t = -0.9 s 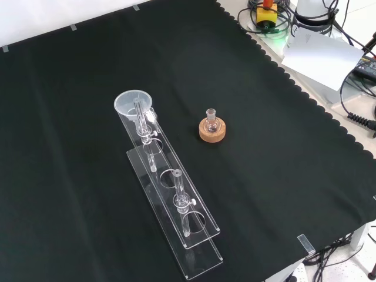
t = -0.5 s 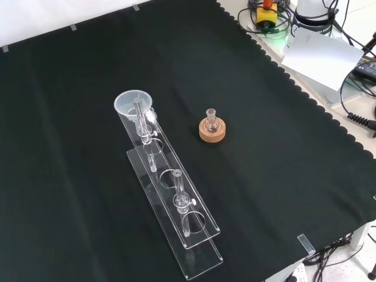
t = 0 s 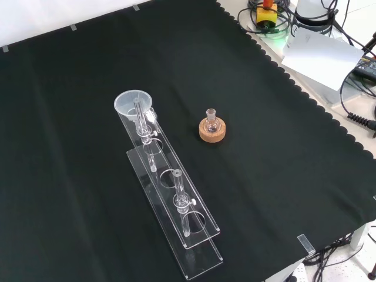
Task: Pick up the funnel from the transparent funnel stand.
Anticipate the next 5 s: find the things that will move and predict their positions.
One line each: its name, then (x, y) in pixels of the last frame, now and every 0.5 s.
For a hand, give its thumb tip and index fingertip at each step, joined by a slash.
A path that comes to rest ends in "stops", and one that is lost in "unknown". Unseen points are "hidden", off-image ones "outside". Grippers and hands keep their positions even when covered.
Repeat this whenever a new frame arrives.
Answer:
white five-fingered robot hand: outside outside outside (152, 39)/(108, 36) (152, 57)/(104, 55) (151, 88)/(96, 86) (158, 93)/(103, 96) (164, 98)/(107, 105) (162, 102)/(105, 108) (160, 104)/(102, 110) (159, 103)/(102, 110)

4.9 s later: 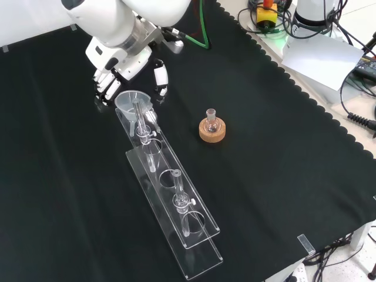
translucent plastic funnel: (133, 106) (132, 106) (132, 106) (133, 106) (133, 106) (133, 106) (132, 106) (132, 106) (132, 106) (134, 105) (136, 96)
white five-fingered robot hand: (159, 103)/(102, 109) (159, 106)/(102, 113) (160, 107)/(103, 114) (162, 105)/(106, 114) (164, 103)/(108, 113) (165, 102)/(109, 111) (165, 101)/(109, 110) (162, 103)/(104, 110) (161, 107)/(103, 114) (159, 108)/(105, 116) (158, 102)/(109, 107)

